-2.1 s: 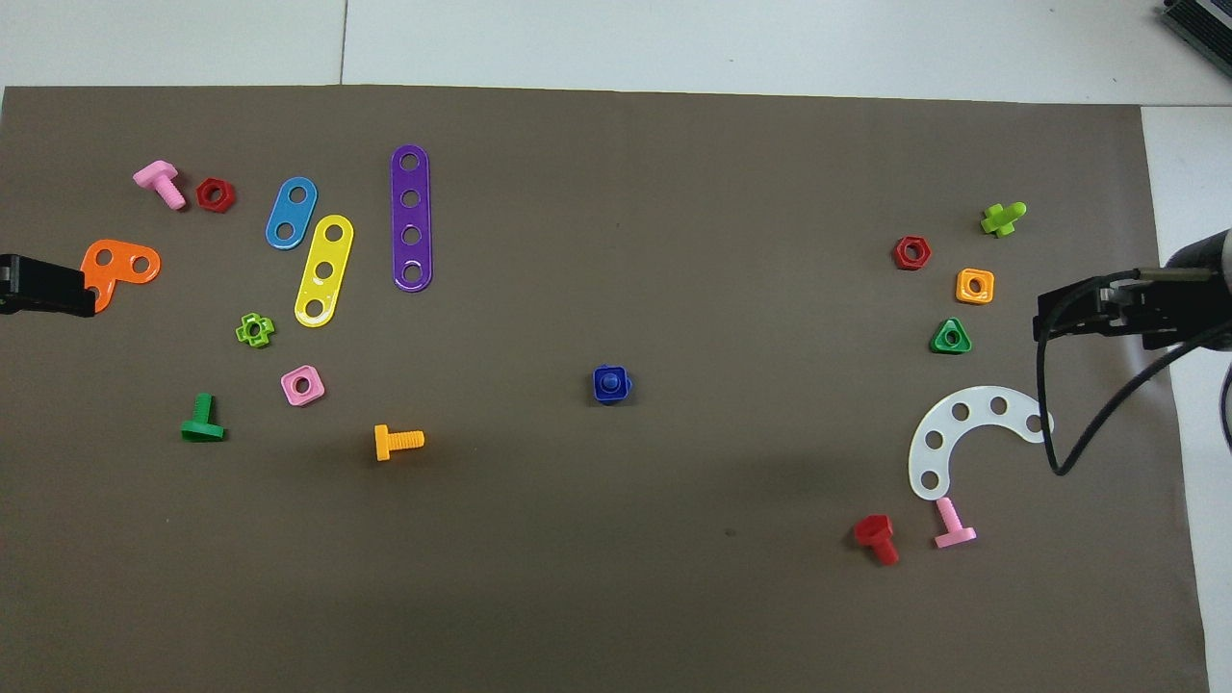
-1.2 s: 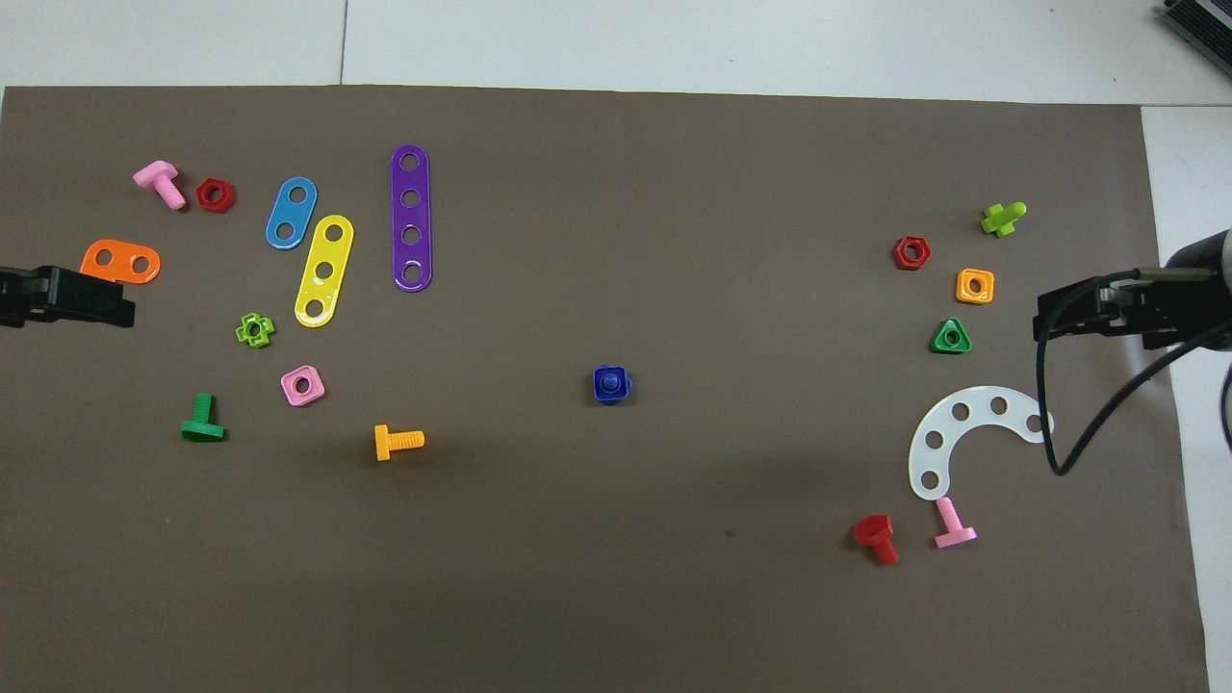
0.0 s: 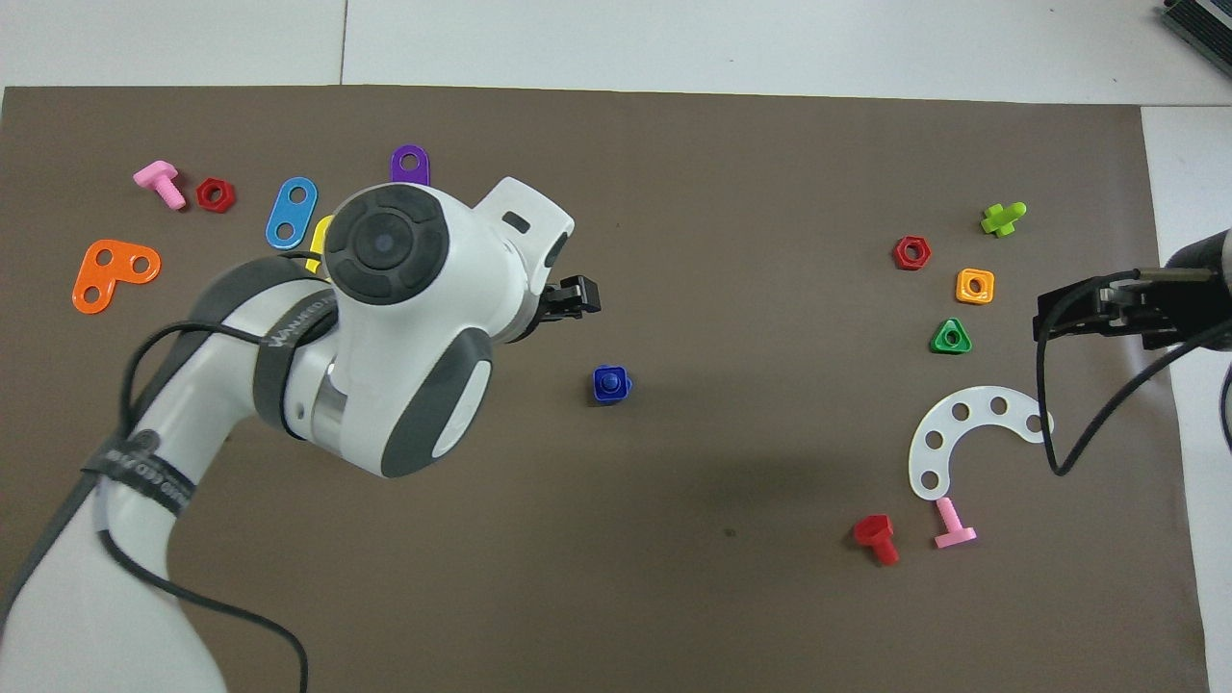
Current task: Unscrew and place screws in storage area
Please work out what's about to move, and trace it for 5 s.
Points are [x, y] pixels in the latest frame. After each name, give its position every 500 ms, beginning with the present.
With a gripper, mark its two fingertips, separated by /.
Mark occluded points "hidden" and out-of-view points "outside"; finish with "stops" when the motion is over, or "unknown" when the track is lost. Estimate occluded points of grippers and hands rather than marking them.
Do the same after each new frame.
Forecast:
blue square nut: [610, 385] [610, 385] [610, 385] hidden hidden [517, 334] [401, 345] [382, 346] stops
robot's left gripper: [579, 305]/[502, 320] [627, 356]/[564, 362] [646, 381]/[588, 382] [631, 379]/[596, 380] [617, 357]/[582, 359] [509, 291]/[473, 299] [403, 342]/[370, 344] [395, 340]/[357, 342] [356, 332]/[286, 330] [209, 358]/[133, 360] [123, 386]/[37, 394]
robot's right gripper: [1148, 334]/[1044, 327] [1148, 334]/[1044, 327] [1148, 334]/[1044, 327] [1148, 334]/[1044, 327] [1148, 334]/[1044, 327] [1141, 332]/[1038, 326] [1003, 312]/[906, 307] [800, 308]/[716, 304] [682, 329]/[612, 326] [656, 338]/[594, 340] [635, 349]/[579, 354]

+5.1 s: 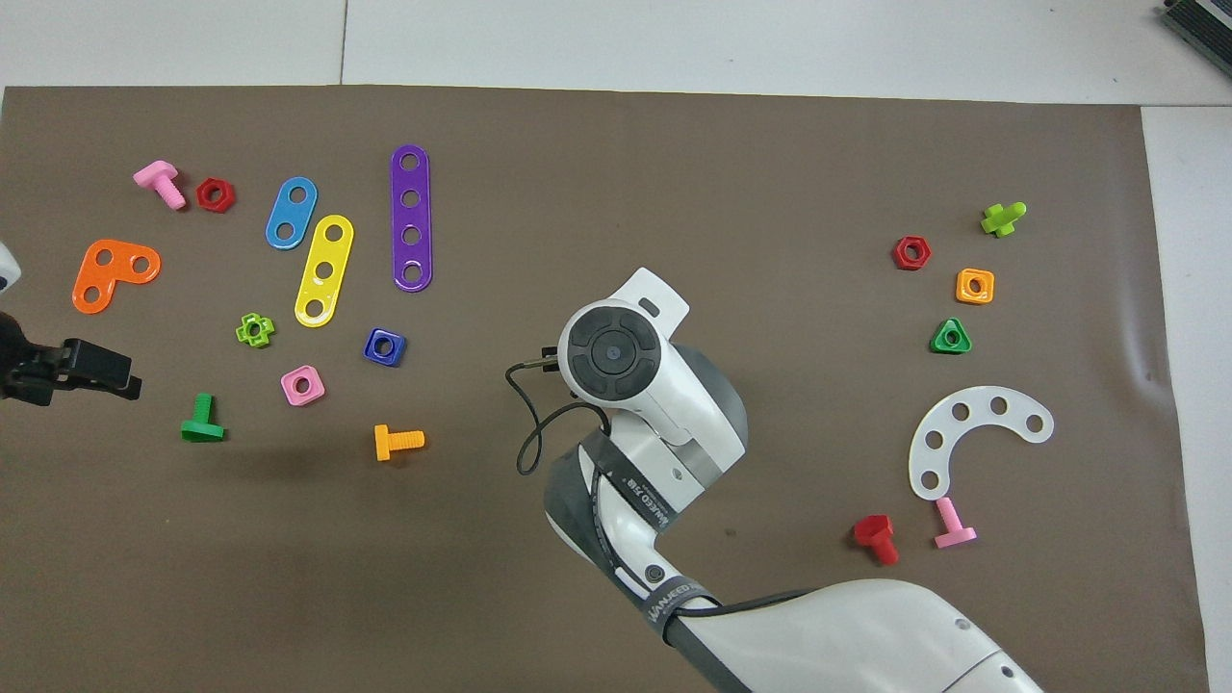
blue triangular-head screw: hidden hidden hidden hidden [804, 327] [861, 331] [874, 335] stops
robot's left gripper: [110, 382]/[21, 389] [30, 321]/outside [83, 301]/outside [75, 296]/outside [35, 285]/outside [64, 299]/outside [65, 309]/outside [43, 312]/outside [57, 310]/outside [75, 304]/outside [79, 307]/outside
robot's right gripper: [634, 350]/[579, 354] [625, 356]/[587, 359] [606, 363]/[592, 364] [695, 317]/[681, 316] [845, 318]/[831, 316] [890, 327]/[876, 325] [905, 329]/[866, 324] [975, 316]/[896, 303] [1102, 323]/[1002, 305] [1170, 312]/[1058, 295] [1147, 312]/[1038, 297]

